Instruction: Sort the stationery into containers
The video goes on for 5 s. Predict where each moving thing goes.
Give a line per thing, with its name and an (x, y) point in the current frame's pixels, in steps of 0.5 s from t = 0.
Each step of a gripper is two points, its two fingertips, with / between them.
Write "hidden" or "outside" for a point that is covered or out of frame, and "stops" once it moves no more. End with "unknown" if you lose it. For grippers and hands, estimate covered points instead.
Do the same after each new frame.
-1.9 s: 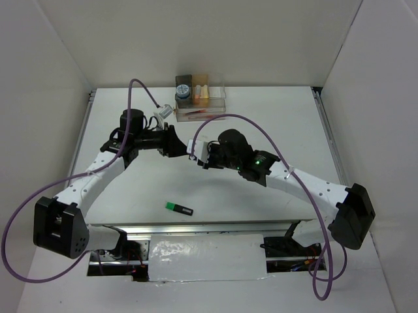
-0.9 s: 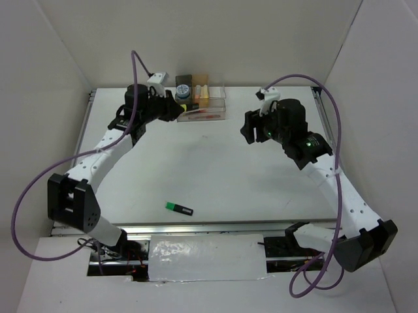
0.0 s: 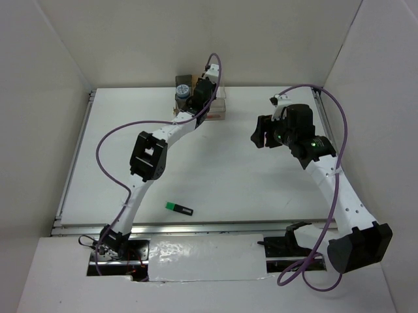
black highlighter with green cap: (179, 209) (179, 209) (179, 209) (179, 209) (179, 209) (179, 209) hidden hidden (179, 209) (183, 202) (176, 126)
robot's left gripper: (208, 82)/(211, 83) (211, 82)/(214, 83) (209, 89)/(219, 92) (201, 69)/(211, 75) (163, 160)/(166, 173) (165, 196)/(161, 212) (180, 200)/(176, 213) (185, 205)/(182, 216) (188, 207)/(187, 214) (190, 201)/(190, 208) (176, 120)/(181, 120)
robot's right gripper: (252, 137)/(265, 134) (252, 142)/(265, 139) (253, 142)/(266, 139) (254, 142)/(266, 139) (250, 144)/(262, 141) (250, 144)/(262, 142) (251, 144)/(263, 141) (253, 158)/(268, 154) (256, 164)/(271, 160) (259, 159)/(277, 153) (256, 142)/(273, 136)

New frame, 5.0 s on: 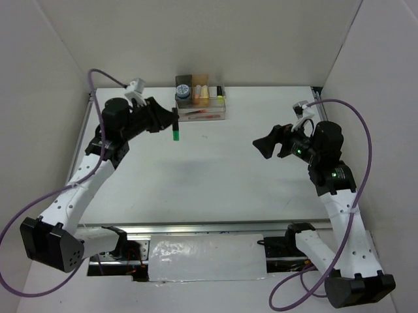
black highlighter with green cap: (176, 125) (162, 113) (159, 110) (160, 110) (162, 111) (163, 112) (163, 112) (163, 112) (199, 81) (214, 80) (214, 84)
robot's left gripper: (174, 116)/(179, 116) (155, 107)/(155, 101) (156, 109)/(154, 102) (157, 110)/(156, 102) (160, 112)/(159, 104) (161, 113)/(159, 106) (161, 112)/(159, 105) (161, 119)/(156, 96) (116, 121)/(117, 101) (109, 134)/(116, 117) (117, 140)/(124, 124)
robot's right gripper: (254, 141)/(271, 135) (203, 115)/(220, 108) (166, 112)/(183, 104) (162, 118)/(176, 110) (164, 118)/(172, 113) (164, 118)/(174, 112) (165, 118)/(170, 115) (168, 116)/(171, 114) (199, 87)/(203, 86) (215, 80)/(218, 80) (214, 82)/(217, 82)

